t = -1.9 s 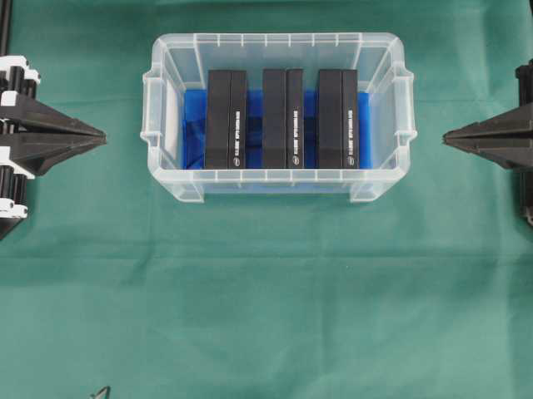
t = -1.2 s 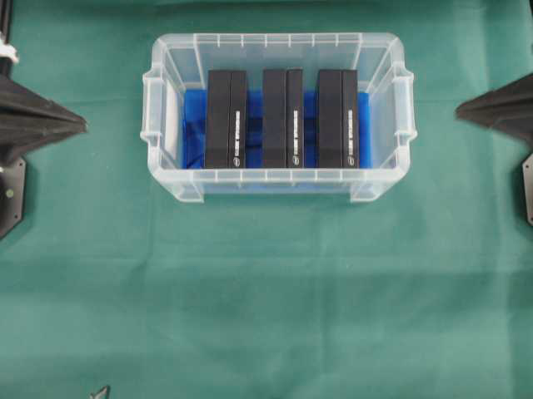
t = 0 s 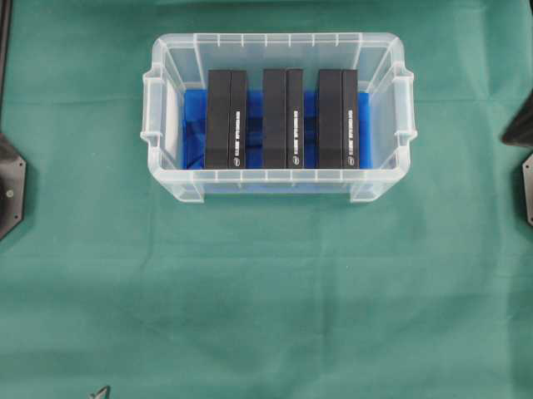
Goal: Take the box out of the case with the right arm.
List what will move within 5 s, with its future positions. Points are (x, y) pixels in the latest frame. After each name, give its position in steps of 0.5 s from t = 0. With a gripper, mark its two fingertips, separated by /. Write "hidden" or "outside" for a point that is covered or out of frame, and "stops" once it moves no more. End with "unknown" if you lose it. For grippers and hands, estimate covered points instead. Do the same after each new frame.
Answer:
right gripper: (501, 136)/(503, 141) outside outside outside (502, 93)/(511, 92) (502, 94)/(511, 93) (490, 95)/(522, 91) (478, 97)/(531, 90) (467, 98)/(528, 91) (393, 98)/(481, 93) (291, 105)/(381, 100)

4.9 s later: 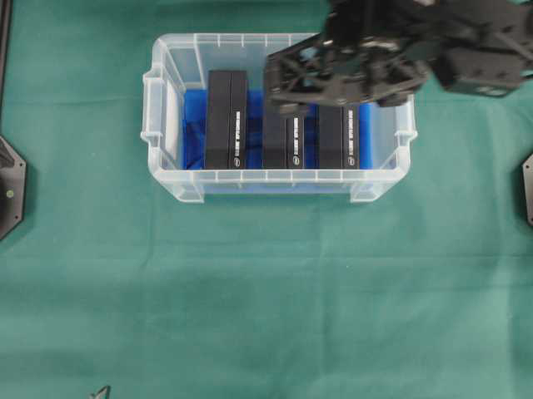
right gripper: (295, 105)/(385, 100) (271, 107)/(361, 102) (248, 108)/(337, 104) (243, 108)/(331, 103) (244, 107)/(331, 103) (245, 108)/(331, 103) (248, 113)/(329, 107) (250, 121)/(326, 116) (252, 130)/(323, 125) (252, 133)/(320, 129) (258, 131)/(314, 128)

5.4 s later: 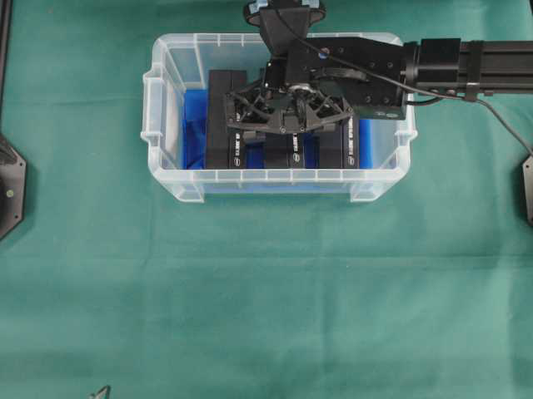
black camera box: (284, 119) (282, 109) (286, 88) (289, 84) (291, 86) (293, 87) (293, 89) (293, 106) (294, 176) (295, 225) (296, 241)
right gripper: (262, 130)/(308, 127) (260, 114)/(306, 111) (261, 85)/(312, 83) (262, 80)/(315, 78) (263, 82)/(317, 79) (265, 83)/(319, 81) (265, 85)/(319, 82) (265, 102)/(319, 100) (266, 179)/(321, 177) (267, 236)/(323, 233) (266, 254)/(323, 250)

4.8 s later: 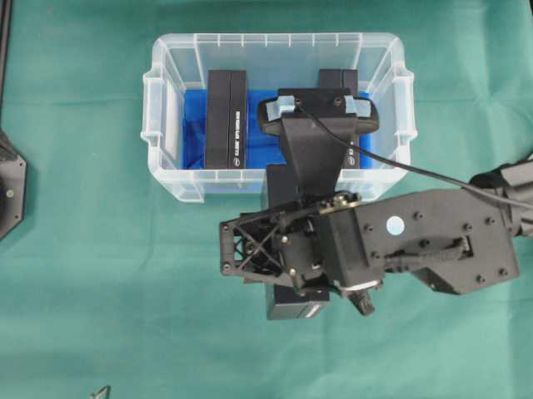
black camera box: (296, 241) (291, 249) (285, 262) (285, 269) (286, 272) (289, 276) stops
right gripper: (266, 254)/(323, 250) (264, 260)/(318, 256) (262, 271)/(310, 267) (262, 276)/(309, 272) (264, 278)/(310, 274) (261, 279)/(320, 274) (265, 270)/(329, 264) (272, 251)/(344, 245) (343, 247)/(419, 247) (419, 241)/(477, 241) (493, 234)/(531, 234)

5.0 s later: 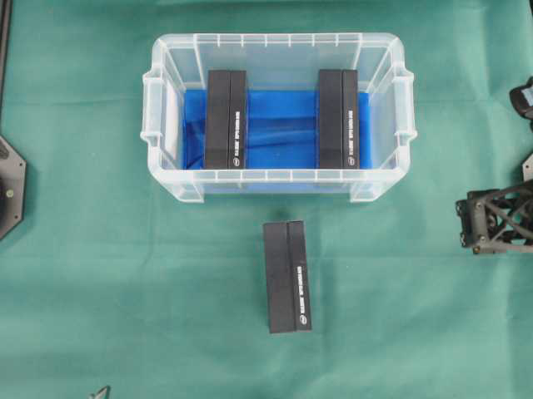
right gripper: (493, 235)/(531, 235) (492, 192)/(531, 191) (491, 149)/(531, 147) (490, 106)/(531, 103) (421, 101)/(485, 96) (352, 96)/(436, 89) (242, 102)/(330, 94) (202, 109)/(286, 100) (196, 111)/(281, 102) (193, 111)/(280, 103) (192, 111)/(278, 103)

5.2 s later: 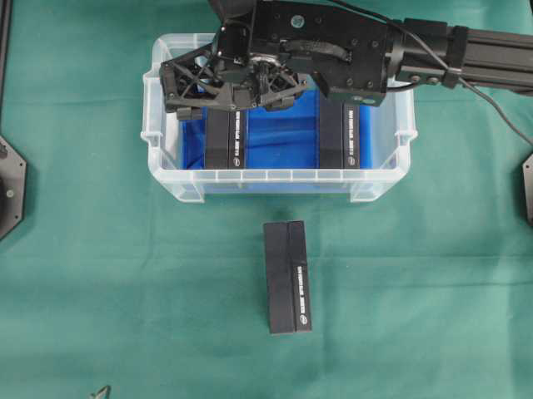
black camera box: (227, 121) (227, 121) (227, 121) (225, 121) (228, 121) (230, 121) (234, 121) (241, 117) (232, 90) (222, 79) (222, 79)
right gripper: (192, 111)/(278, 103) (191, 113)/(277, 106) (196, 123)/(273, 116) (196, 131)/(267, 124) (201, 130)/(264, 125) (206, 129)/(261, 126) (211, 127)/(261, 125) (217, 120)/(268, 117) (207, 85)/(262, 83) (195, 76)/(254, 75) (195, 76)/(253, 75)

